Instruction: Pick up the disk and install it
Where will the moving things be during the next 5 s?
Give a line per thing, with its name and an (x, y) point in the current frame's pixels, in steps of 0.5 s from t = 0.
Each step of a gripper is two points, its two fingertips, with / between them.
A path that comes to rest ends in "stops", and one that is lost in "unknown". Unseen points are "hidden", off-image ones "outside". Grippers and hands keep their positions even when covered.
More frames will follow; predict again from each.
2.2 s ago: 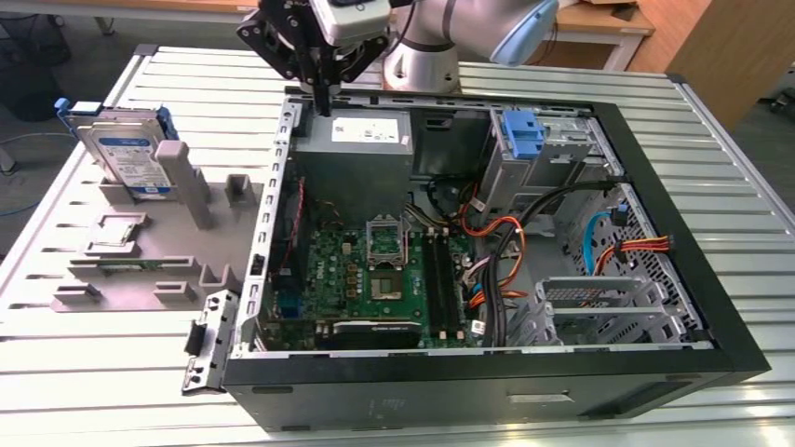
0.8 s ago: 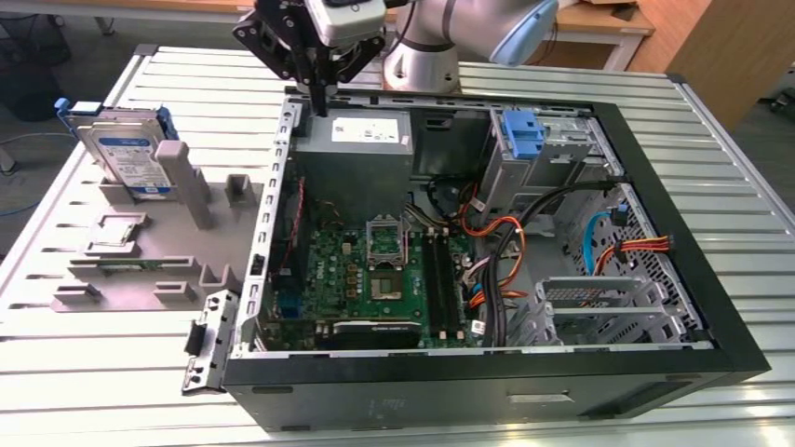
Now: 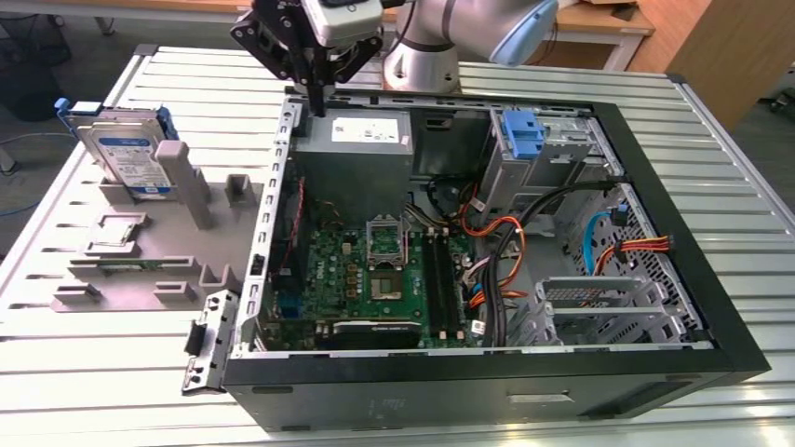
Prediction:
gripper: (321, 115)/(321, 115) (319, 115)/(319, 115) (318, 116)/(318, 116) (315, 116)/(315, 116) (312, 116)/(312, 116) (309, 116)/(309, 116) (307, 116)/(307, 116) (305, 116)/(305, 116) stops

